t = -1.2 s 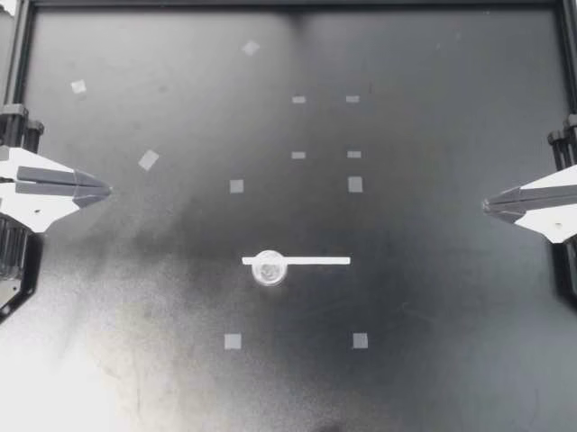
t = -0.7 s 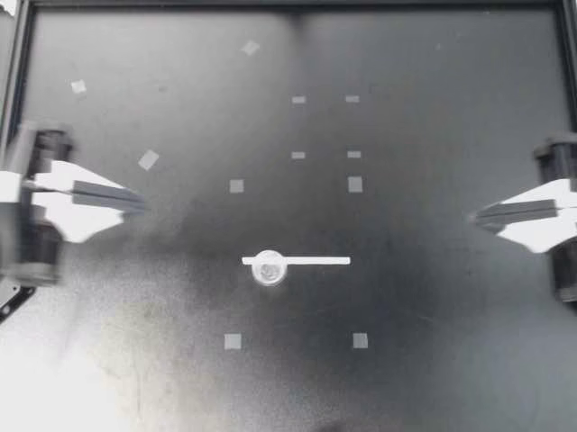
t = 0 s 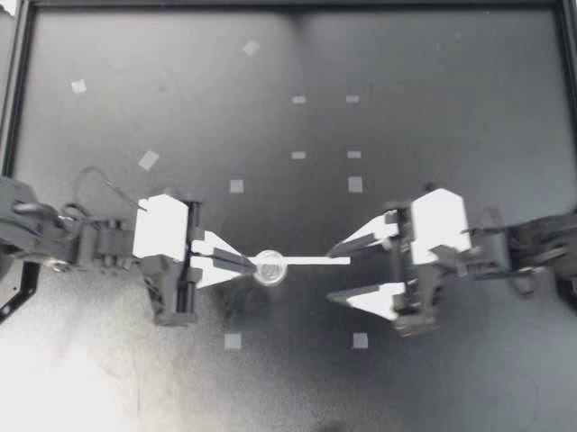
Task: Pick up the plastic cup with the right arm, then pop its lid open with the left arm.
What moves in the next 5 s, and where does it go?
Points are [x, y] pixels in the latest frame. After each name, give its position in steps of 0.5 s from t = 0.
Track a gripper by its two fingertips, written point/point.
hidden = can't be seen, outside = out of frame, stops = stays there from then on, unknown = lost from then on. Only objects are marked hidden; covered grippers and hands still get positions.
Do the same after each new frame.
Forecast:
clear plastic cup: [270, 268] [270, 268] [270, 268] [272, 269] [273, 270] [272, 272] [271, 271] [271, 269] [285, 264] [302, 260] [293, 263]
clear round plastic lid: [269, 267] [269, 267] [269, 267] [270, 268] [270, 269] [265, 271] [262, 270] [261, 268] [278, 263] [298, 258] [288, 270]
robot's left gripper: [246, 267]/[246, 267] [254, 271]/[254, 271] [253, 268]/[253, 268] [252, 266]/[252, 266] [252, 266]/[252, 266] [251, 266]/[251, 266] [251, 267]/[251, 267] [251, 266]/[251, 266] [244, 258]/[244, 258] [225, 234]/[223, 242] [263, 243]/[251, 261]
robot's right gripper: [339, 299]/[336, 247] [298, 302]/[301, 253] [286, 295]/[291, 247] [278, 294]/[283, 248] [275, 295]/[281, 248] [276, 294]/[281, 249] [277, 293]/[283, 251] [279, 283]/[282, 259] [286, 279]/[287, 262] [320, 270]/[317, 249] [304, 272]/[302, 252]

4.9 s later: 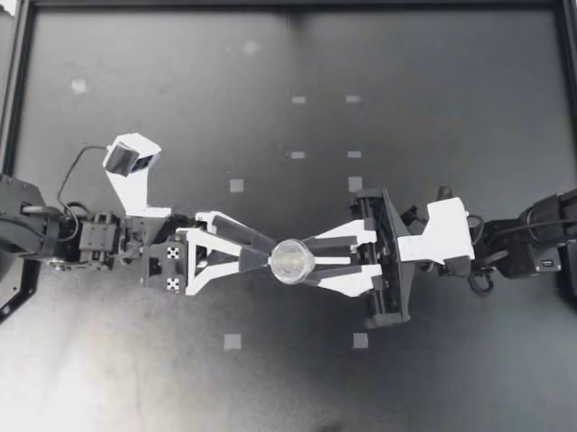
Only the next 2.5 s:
clear plastic cup: [293, 262] [294, 266] [301, 275] [309, 284] stops
clear round plastic lid: [290, 261] [281, 308] [229, 347] [177, 386] [167, 393] [167, 393]
robot's left gripper: [262, 243]/[250, 261] [270, 253]/[255, 272] [256, 239]/[244, 292] [263, 236]/[254, 301] stops
robot's right gripper: [304, 272]/[302, 252] [304, 275]/[302, 256] [316, 275]/[313, 255] [322, 295]/[317, 275] stops

